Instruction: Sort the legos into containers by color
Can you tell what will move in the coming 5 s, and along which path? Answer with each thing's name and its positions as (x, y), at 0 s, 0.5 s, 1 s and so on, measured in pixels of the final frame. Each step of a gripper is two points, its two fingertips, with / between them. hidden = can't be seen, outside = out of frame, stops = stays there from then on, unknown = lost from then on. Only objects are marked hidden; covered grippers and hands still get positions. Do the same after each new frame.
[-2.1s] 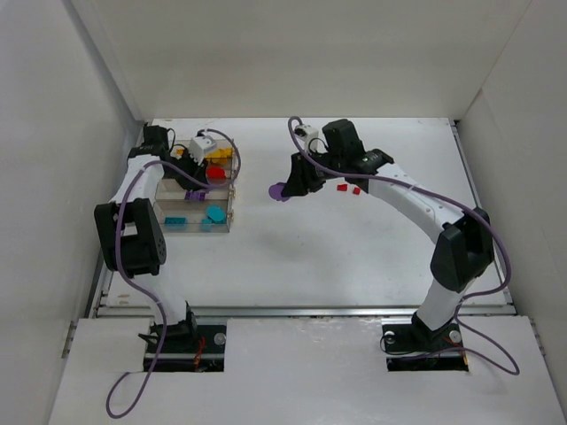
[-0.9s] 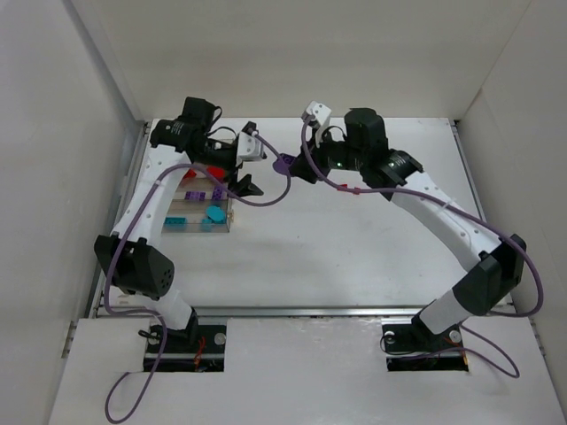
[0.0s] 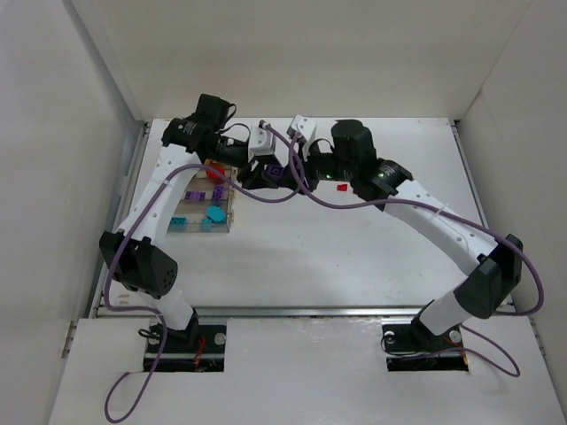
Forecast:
rounded purple lego: (274, 173) (275, 178) (209, 186) (184, 181) hidden (173, 194) (173, 194) (173, 194) (173, 194) hidden hidden
robot's left gripper: (282, 168)/(280, 185) (276, 175)/(276, 186) (201, 183)/(207, 190) (180, 178)/(187, 185) (178, 181)/(191, 194) (208, 147)/(221, 165) (317, 154)/(320, 173) (315, 161)/(322, 177) (303, 160)/(311, 175) (288, 157)/(299, 171) (287, 159)/(298, 172)
robot's right gripper: (276, 181)/(281, 172) (276, 188)/(290, 164) (282, 181)/(304, 161) (285, 181)/(307, 162) (308, 161)/(336, 152) (357, 165)/(378, 169) (369, 162)/(390, 170) (359, 183)/(376, 182) (353, 192)/(368, 192) (352, 192)/(366, 189) (347, 195)/(363, 192)

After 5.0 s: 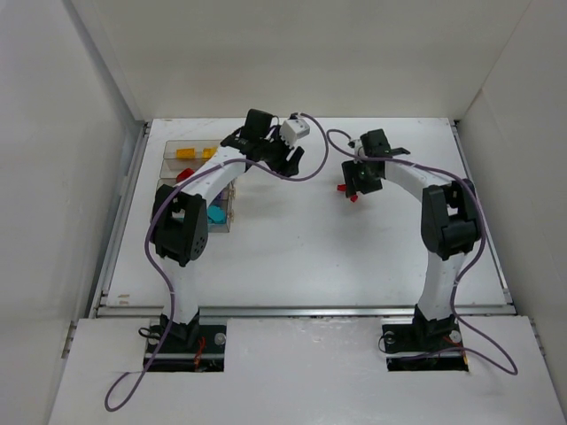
small red lego: (353, 197) (353, 198) (353, 198) hidden hidden (302, 139) (300, 142) (299, 144) (298, 146) (297, 147) (287, 144)
robot's left gripper: (287, 159)/(298, 172) (286, 161)/(297, 174) (283, 160)/(294, 173) (283, 162)/(292, 179) (282, 118)/(291, 155) (299, 119)/(306, 148) (303, 131)/(306, 145) (300, 139)/(303, 148) (297, 139)/(300, 151) (298, 143)/(299, 150) (286, 140)/(288, 146)
robot's right gripper: (347, 196)/(362, 193) (347, 198)/(359, 196) (351, 200)/(357, 198) (346, 180)/(352, 179) (335, 119)/(340, 118) (304, 138)/(306, 136) (297, 144)/(300, 143) (296, 147)/(299, 146) (296, 148)/(299, 147) (296, 148)/(299, 147) (293, 150)/(305, 147)

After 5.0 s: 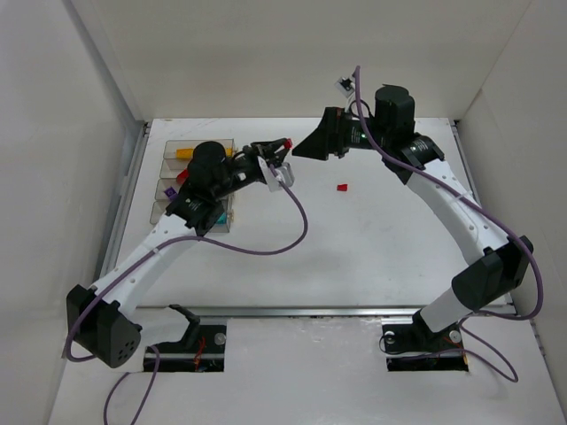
small red lego: (287, 143) hidden hidden (202, 174) (203, 174) (203, 174) (203, 174) (203, 174) (203, 174) hidden hidden
robot's left gripper: (286, 140)/(288, 146) (215, 144)/(220, 147) (191, 154)/(196, 155) (183, 160)/(199, 162) (184, 146)/(199, 149) (204, 134)/(219, 141) (205, 139)/(220, 145) (205, 139)/(220, 146) (208, 141)/(222, 147) (239, 155)/(249, 167) (250, 173)/(255, 187)
robot's right gripper: (293, 150)/(305, 147) (308, 145)/(326, 146) (307, 150)/(326, 151) (309, 148)/(329, 150) (326, 155)/(351, 157) (341, 179)/(353, 180) (343, 186)/(351, 187) (342, 187)/(347, 188) (341, 184)/(345, 185) (339, 181)/(340, 181) (333, 178)/(352, 176)

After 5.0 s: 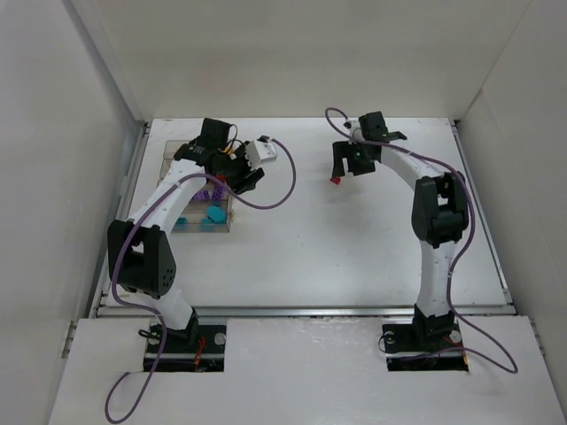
red wedge lego: (336, 180) hidden (336, 179) (325, 162) (298, 157) (298, 159) (300, 162) (298, 165) (297, 167) (267, 167) (208, 167)
robot's left gripper: (250, 173)/(255, 187) (250, 173)/(255, 187) (248, 172)/(254, 187) (269, 156)/(271, 176) (299, 147)/(297, 172) (299, 154)/(298, 166) (298, 154)/(297, 169) (298, 156)/(297, 170) (298, 161)/(297, 168) (260, 157)/(262, 162) (198, 167)/(202, 168)
robot's right gripper: (333, 177)/(352, 175) (332, 186)/(345, 179) (338, 182)/(340, 180) (328, 159)/(330, 156) (300, 161)/(302, 157) (301, 164)/(303, 159) (302, 167)/(304, 162) (299, 169)/(301, 164) (299, 170)/(301, 164) (303, 168)/(325, 145) (303, 164)/(327, 145)

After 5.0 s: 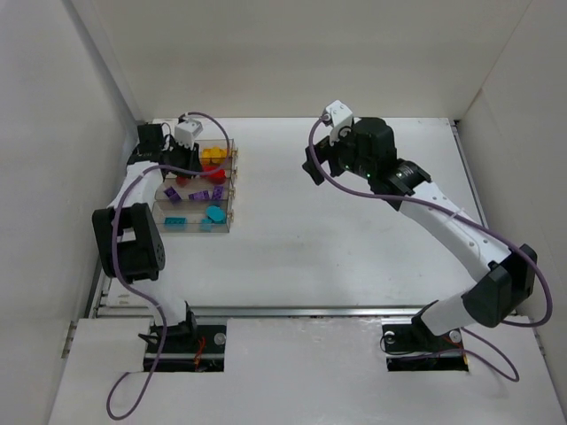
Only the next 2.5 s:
red wedge lego: (206, 167) (192, 167) (204, 183) stops
robot's left gripper: (198, 167)/(202, 169) (188, 164)/(192, 166) (185, 166)/(195, 169) (135, 146)/(148, 145) (94, 186)/(108, 182) (101, 194)/(114, 190)
robot's right gripper: (303, 164)/(327, 145) (302, 164)/(327, 146) (305, 159)/(331, 142) (394, 136)/(426, 143) (458, 143)/(489, 164) (457, 146)/(486, 169)

